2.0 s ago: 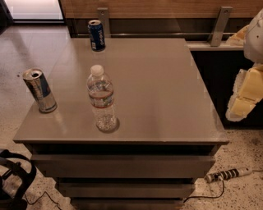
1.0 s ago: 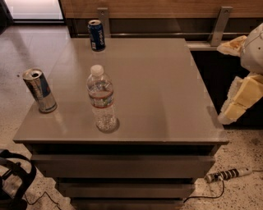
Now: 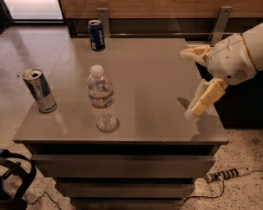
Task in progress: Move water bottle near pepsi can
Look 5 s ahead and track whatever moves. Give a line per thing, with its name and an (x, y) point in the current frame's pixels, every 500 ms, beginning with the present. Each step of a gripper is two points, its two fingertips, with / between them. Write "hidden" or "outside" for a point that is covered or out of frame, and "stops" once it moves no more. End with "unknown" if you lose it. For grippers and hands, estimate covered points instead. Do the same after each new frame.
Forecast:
robot gripper with yellow fingers: (181, 53)/(188, 116) (171, 56)/(175, 119) (169, 56)/(173, 119) (158, 63)/(159, 121) (147, 71)/(146, 123) (143, 69)/(141, 122) (139, 64)/(138, 121) (131, 70)/(129, 126) (122, 74)/(120, 129) (114, 79)/(111, 126) (105, 87)/(102, 114)

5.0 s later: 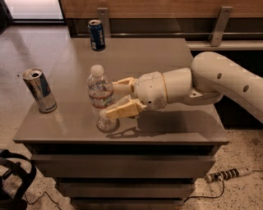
clear plastic water bottle: (102, 99) (100, 100) (99, 101) (109, 86) (121, 65) (129, 45) (128, 30) (131, 31) (138, 33) (148, 29) (145, 28)
robot gripper with yellow fingers: (105, 87)/(102, 114) (103, 89)/(100, 112) (103, 92)/(99, 113) (112, 78)/(109, 98) (123, 61)/(119, 78) (130, 43)/(126, 56) (128, 30)/(125, 40) (130, 30)/(127, 40) (137, 31)/(134, 40) (145, 29)/(143, 36) (143, 27)/(141, 34)

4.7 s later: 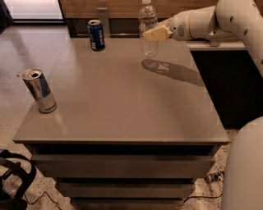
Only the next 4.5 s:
clear plastic water bottle: (148, 28) (144, 28) (137, 29) (130, 32) (125, 33) (123, 33) (123, 33) (125, 33) stops
robot gripper with yellow fingers: (146, 27)/(143, 35) (142, 27)/(139, 34) (135, 28)/(133, 35) (128, 29)/(126, 37) (124, 30)/(121, 37) (122, 30)/(120, 38) (122, 31)/(120, 38) (123, 31)/(121, 38) stops

